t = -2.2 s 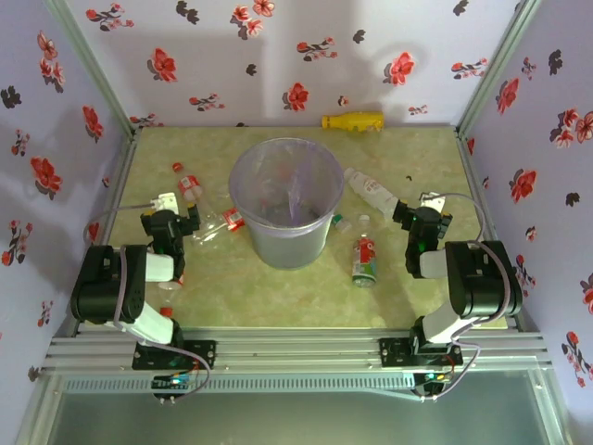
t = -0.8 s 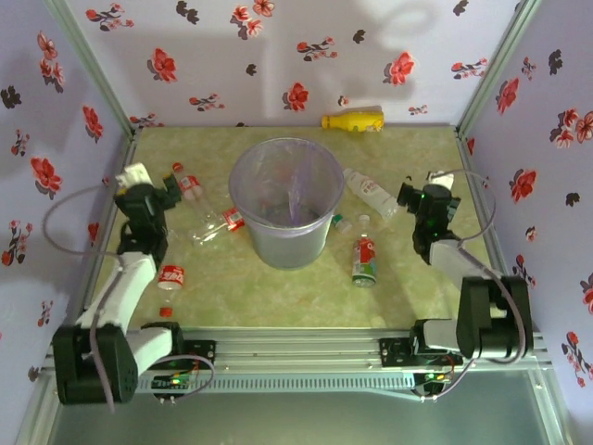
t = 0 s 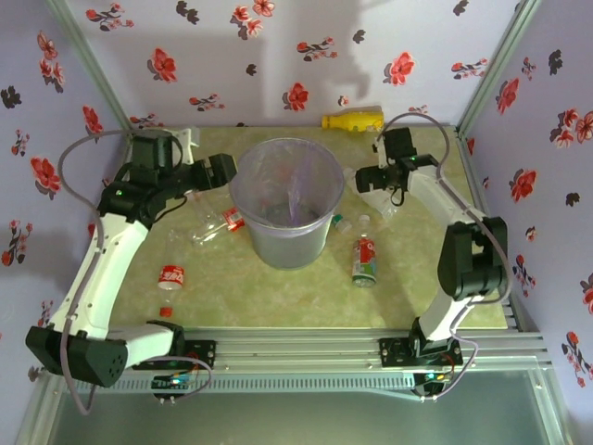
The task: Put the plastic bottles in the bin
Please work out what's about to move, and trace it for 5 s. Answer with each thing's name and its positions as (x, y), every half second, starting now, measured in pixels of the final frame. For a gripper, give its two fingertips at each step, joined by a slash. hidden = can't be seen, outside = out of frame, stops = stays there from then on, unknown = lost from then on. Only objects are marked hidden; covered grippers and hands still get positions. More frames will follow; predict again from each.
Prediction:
white-label plastic bottle: (372, 193) (372, 193) (373, 193) (382, 172) (370, 127) (320, 140) (283, 169) (286, 198) (289, 221) (286, 225) (286, 225)
robot's left gripper: (208, 170)/(233, 164) (229, 181)/(247, 177) (233, 182)/(246, 180) (233, 182)/(245, 180) (235, 182)/(246, 180) (236, 182)/(246, 180) (238, 179)/(247, 178) stops
robot's right gripper: (364, 182)/(395, 178) (357, 189)/(386, 183) (357, 198)/(380, 192) (367, 186)/(385, 181) (364, 125)/(387, 120) (276, 152)/(294, 140) (272, 183)/(288, 173) (274, 204)/(293, 191) (272, 203)/(294, 188) (332, 138)/(361, 135) (363, 110)/(386, 119)

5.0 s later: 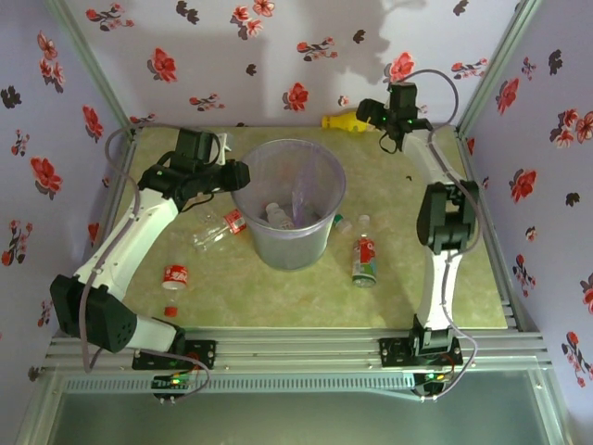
gray bin with plastic liner: (288, 202) (289, 201) (290, 200) (290, 200) (289, 200) (289, 199) (276, 196) stops
white-label plastic bottle: (286, 225) (287, 224) (288, 222) (288, 222) (288, 222) (288, 222) (275, 219) stops
yellow bottle: (355, 121) (355, 121) (355, 121) (350, 127) (346, 133) (339, 139) (322, 143) (317, 145) (322, 144) (342, 126) (315, 127)
clear cola bottle with red label: (229, 224) (229, 224) (229, 224) (229, 224) (229, 224) (229, 224) (220, 226) stops
robot's left gripper: (240, 176)/(248, 175) (240, 173)/(248, 171) (242, 168)/(250, 167) (241, 168)/(249, 167) (240, 168)/(248, 167) (235, 168)/(242, 167) (226, 169)/(230, 168) (218, 170)/(221, 169) (218, 170)/(221, 169) (220, 170)/(223, 169) (224, 167)/(227, 166)
robot's right gripper: (363, 110)/(386, 119) (364, 114)/(385, 123) (379, 108)/(396, 121) (370, 116)/(384, 127) (364, 127)/(378, 137) (352, 149)/(376, 154) (330, 139)/(354, 139) (310, 155)/(330, 154) (317, 162)/(334, 161) (331, 151)/(349, 151) (337, 121)/(359, 120)

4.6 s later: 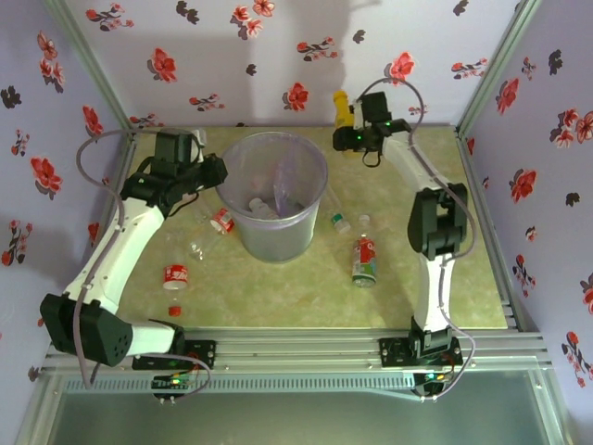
white-label plastic bottle: (271, 216) (274, 215) (277, 213) (278, 212) (278, 212) hidden (285, 210) stops
yellow bottle: (347, 121) (308, 128) (281, 146) (274, 169) (273, 184) (275, 210) stops
robot's left gripper: (220, 169)/(223, 168) (224, 167)/(227, 166) (227, 164)/(231, 164) stops
robot's right gripper: (337, 143)/(356, 143) (324, 124)/(346, 122) (277, 183)/(297, 174) (278, 202)/(297, 192) (274, 204)/(297, 191) (274, 199)/(295, 187) (296, 167)/(320, 158) (368, 191)/(396, 191) (356, 248)/(387, 250) (351, 256)/(375, 258) (357, 255)/(375, 257)

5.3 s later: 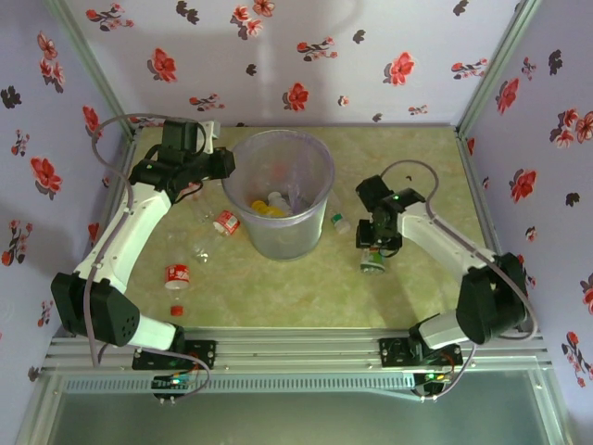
gray bin with plastic liner: (279, 193) (279, 193) (280, 194) (282, 195) (284, 197) (288, 200) stops
bottle with red and green label: (373, 238) (379, 173) (313, 121) (283, 163) (291, 195) (290, 206) (294, 209) (298, 212) (300, 213) hidden hidden
robot's left gripper: (230, 161)/(233, 161) (230, 161)/(233, 161) (232, 160)/(235, 160) (235, 160)/(238, 160) (239, 160)/(242, 160) (244, 162)/(246, 162) stops
robot's right gripper: (365, 244)/(381, 245) (370, 184)/(387, 184) (306, 136)/(321, 131) (278, 176)/(291, 170) (287, 206)/(300, 200) (288, 221)/(301, 215) (287, 232)/(300, 226) (291, 231)/(314, 219) (283, 216)/(307, 205) (278, 239)/(288, 234) (275, 243)/(284, 238)

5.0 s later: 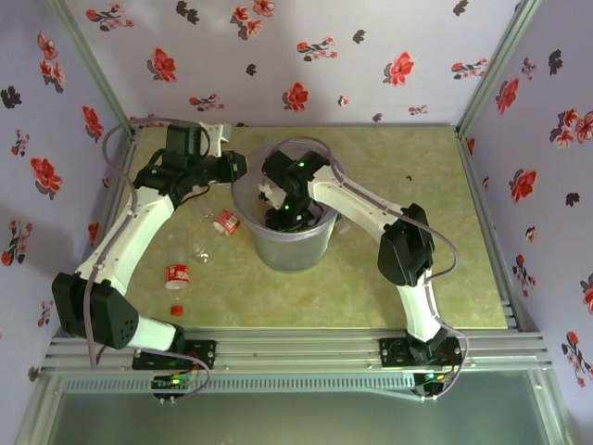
gray bin with plastic liner: (288, 204) (287, 204) (283, 203) (279, 203) (275, 202) (273, 201) (274, 201) (279, 201) (287, 202) (293, 204) (293, 204)
yellow bottle: hidden hidden hidden hidden (268, 221) (266, 221) (266, 220) (271, 219) (278, 219) (284, 221) (284, 221)
bottle with red and green label: hidden hidden hidden hidden (287, 210) (284, 210) (285, 210) (290, 210) (297, 211) (302, 212) (302, 213)
clear bottle with green neck band: (331, 207) (331, 207) (331, 207) (331, 207) (331, 207) (331, 207) (338, 200) (355, 182) (352, 162) (312, 164) (279, 196)
robot's left gripper: (245, 164)/(247, 164) (244, 164)/(247, 164) (243, 164)/(246, 163) (237, 164)/(240, 164) (225, 165)/(228, 165) (223, 165)/(225, 165) (223, 165)/(225, 165) (226, 165)/(229, 164) (243, 163)/(246, 163) (249, 164)/(251, 164) (248, 164)/(251, 164)
robot's right gripper: (275, 243)/(284, 238) (272, 239)/(284, 234) (293, 195)/(311, 188) (381, 162)/(403, 163) (336, 191)/(363, 190) (318, 204)/(344, 203) (322, 205)/(339, 205) (342, 190)/(359, 191) (352, 151)/(371, 151) (294, 158)/(311, 156) (266, 195)/(282, 194)

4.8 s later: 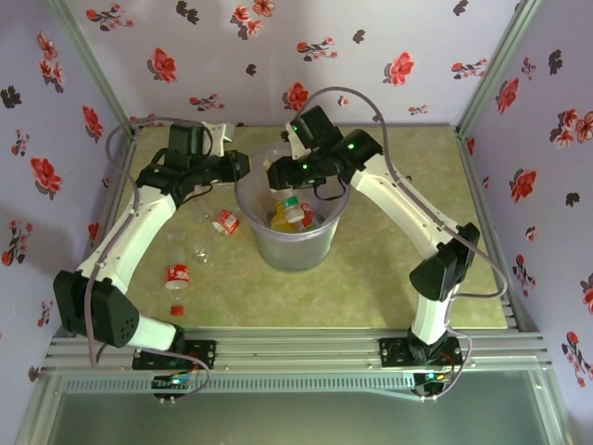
gray bin with plastic liner: (293, 204) (293, 204) (293, 204) (293, 204) (293, 204) (293, 204) (293, 204) (307, 205) (332, 205) (336, 204) (339, 204)
yellow bottle: (284, 221) (285, 222) (289, 223) (289, 223) hidden (285, 222) (284, 222) (296, 222) (321, 222) (324, 222) (326, 222)
bottle with red and green label: (302, 212) (302, 215) (305, 217) (305, 217) (307, 217) (306, 217) (306, 217) (318, 217) (341, 217) (344, 217) (347, 217)
clear bottle with green neck band: (284, 187) (272, 209) (265, 211) (269, 210) (269, 205) (269, 201) (269, 201) (282, 201) (305, 201) (308, 201) (310, 200)
robot's left gripper: (249, 164)/(251, 164) (248, 164)/(251, 164) (249, 164)/(251, 163) (249, 164)/(251, 163) (249, 164)/(251, 164) (249, 164)/(251, 164) (249, 164)/(251, 163) (262, 165)/(264, 164) (288, 163)/(291, 163) (296, 161)/(299, 161) (288, 164)/(310, 165)
robot's right gripper: (272, 183)/(289, 181) (261, 210)/(280, 210) (259, 218)/(286, 218) (270, 219)/(285, 218) (264, 238)/(274, 236) (276, 218)/(287, 216) (316, 172)/(335, 169) (363, 159)/(392, 159) (380, 174)/(411, 180) (378, 180)/(396, 184) (385, 180)/(392, 182)

